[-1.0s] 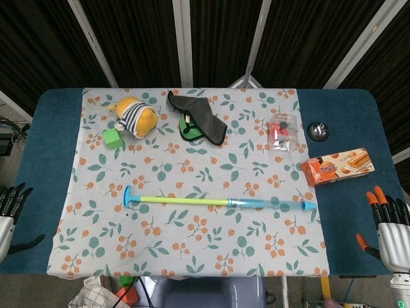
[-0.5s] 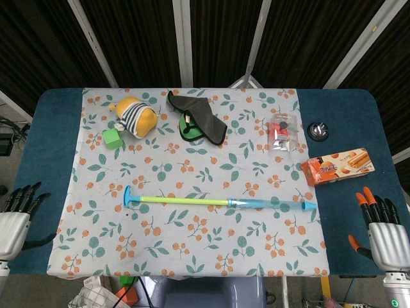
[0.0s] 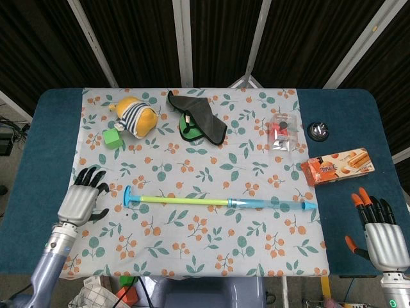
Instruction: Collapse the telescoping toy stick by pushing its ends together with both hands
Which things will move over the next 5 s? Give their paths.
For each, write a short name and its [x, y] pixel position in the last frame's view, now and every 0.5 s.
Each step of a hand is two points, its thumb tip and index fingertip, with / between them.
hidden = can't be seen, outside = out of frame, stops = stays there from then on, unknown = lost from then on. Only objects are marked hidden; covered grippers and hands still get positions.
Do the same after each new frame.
left hand: [108, 210]/[108, 189] [133, 205]/[134, 184] [137, 202]/[138, 184] [139, 201]/[140, 185] [140, 200]/[142, 185] [141, 200]/[143, 184] [139, 201]/[141, 185] [136, 202]/[138, 185] [133, 201]/[135, 184] stops
right hand: [347, 237]/[353, 194] [346, 237]/[353, 194] [346, 237]/[353, 195] [345, 237]/[352, 195] [332, 234]/[338, 191] [301, 224]/[302, 185] [291, 219]/[291, 186] [298, 219]/[299, 189] [296, 219]/[298, 192] stops

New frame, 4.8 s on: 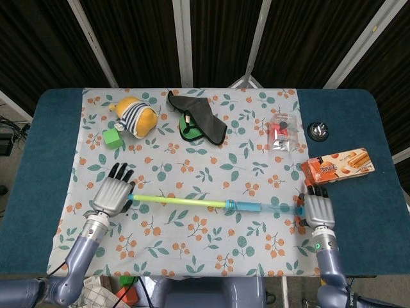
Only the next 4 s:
green and blue telescoping toy stick: [218, 204] [217, 204] [215, 204] [212, 203] [210, 203] [208, 203] [208, 204] [209, 206] [210, 207]
left hand: [131, 201]/[134, 184] [132, 201]/[134, 184] [135, 202]/[137, 184] [140, 203]/[142, 186] [145, 204]/[147, 186] [151, 203]/[153, 185] [156, 204]/[157, 186] [159, 206]/[161, 186] [158, 212]/[161, 185]
right hand: [297, 219]/[300, 195] [296, 218]/[299, 195] [291, 216]/[293, 193] [282, 213]/[283, 191] [273, 212]/[273, 190] [265, 213]/[263, 190] [260, 214]/[258, 191] stops

